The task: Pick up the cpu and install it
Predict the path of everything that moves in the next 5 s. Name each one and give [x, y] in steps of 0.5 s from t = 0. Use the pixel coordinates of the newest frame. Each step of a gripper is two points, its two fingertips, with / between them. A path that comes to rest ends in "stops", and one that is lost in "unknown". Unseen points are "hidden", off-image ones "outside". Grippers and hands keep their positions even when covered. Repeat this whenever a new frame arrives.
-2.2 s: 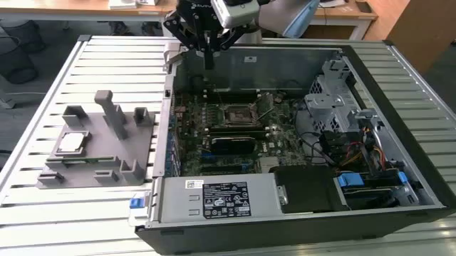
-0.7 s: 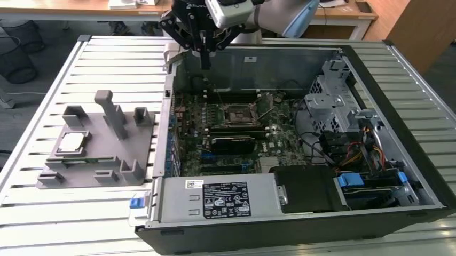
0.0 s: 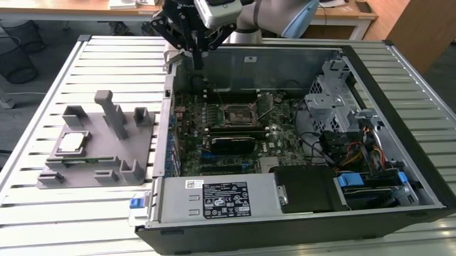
gripper: [200, 71]/[199, 71] [195, 71]/[194, 71] [191, 71]/[191, 71] [188, 72]/[187, 72] [184, 72]/[184, 72] [181, 72]/[180, 72] [177, 72]/[177, 72] [174, 72]/[174, 72] [171, 73]/[171, 73] [169, 73]/[168, 73] [166, 73]/[166, 73]

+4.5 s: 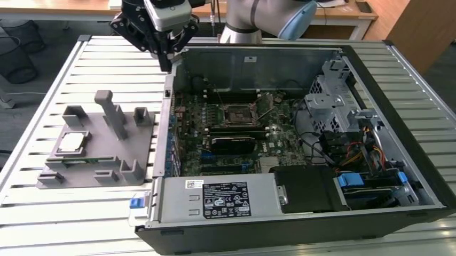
gripper: [169, 73]/[168, 73] [166, 73]/[166, 73] [164, 73]/[163, 73] [161, 74]/[160, 74] [155, 74]/[155, 74] [149, 75]/[149, 75] [139, 76]/[138, 76] [126, 77]/[126, 77] [117, 77]/[117, 77] [115, 80]/[115, 80] [106, 81]/[106, 81]

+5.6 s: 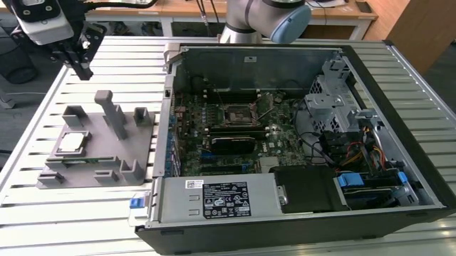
gripper: [91, 81]/[90, 81] [78, 82]/[77, 82] [65, 82]/[65, 82] [55, 83]/[54, 83] [46, 84]/[45, 84] [41, 85]/[40, 85] [40, 86]/[40, 86] [40, 86]/[40, 86] [41, 88]/[40, 88] [41, 92]/[41, 92] [45, 97]/[37, 97]

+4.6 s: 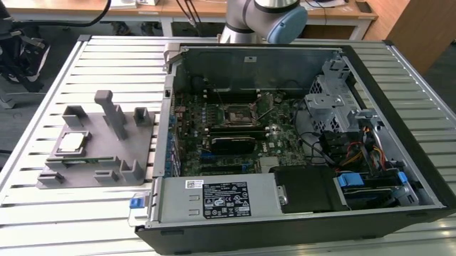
gripper: [41, 93]/[41, 93] [47, 98]/[36, 98] [54, 101]/[32, 101] [60, 103]/[29, 103] [65, 105]/[28, 106] [66, 109]/[30, 109] [68, 112]/[33, 113] [69, 115]/[37, 116] [70, 118]/[39, 119] [71, 120]/[40, 121] [72, 122]/[42, 123]

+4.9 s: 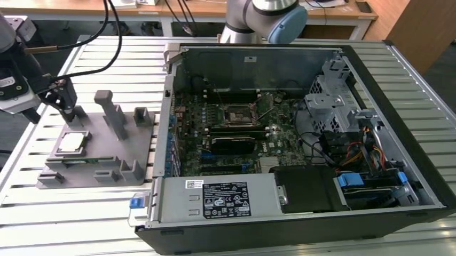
gripper: [72, 121]/[42, 123] [72, 123]/[42, 125] [73, 125]/[43, 127] [74, 128]/[45, 129] [76, 131]/[48, 132] [78, 133]/[50, 134] [79, 134]/[51, 135] [80, 136]/[52, 137] [81, 137]/[53, 138] stops

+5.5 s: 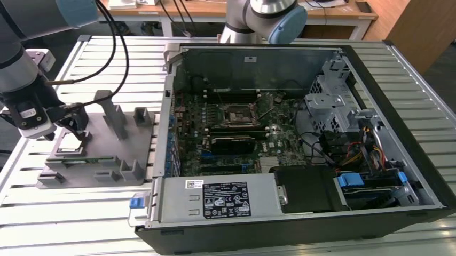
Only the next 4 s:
gripper: [83, 140]/[56, 140] [84, 141]/[57, 142] [84, 142]/[58, 143] [85, 143]/[59, 143] [86, 144]/[60, 144] [85, 144]/[62, 145] stops

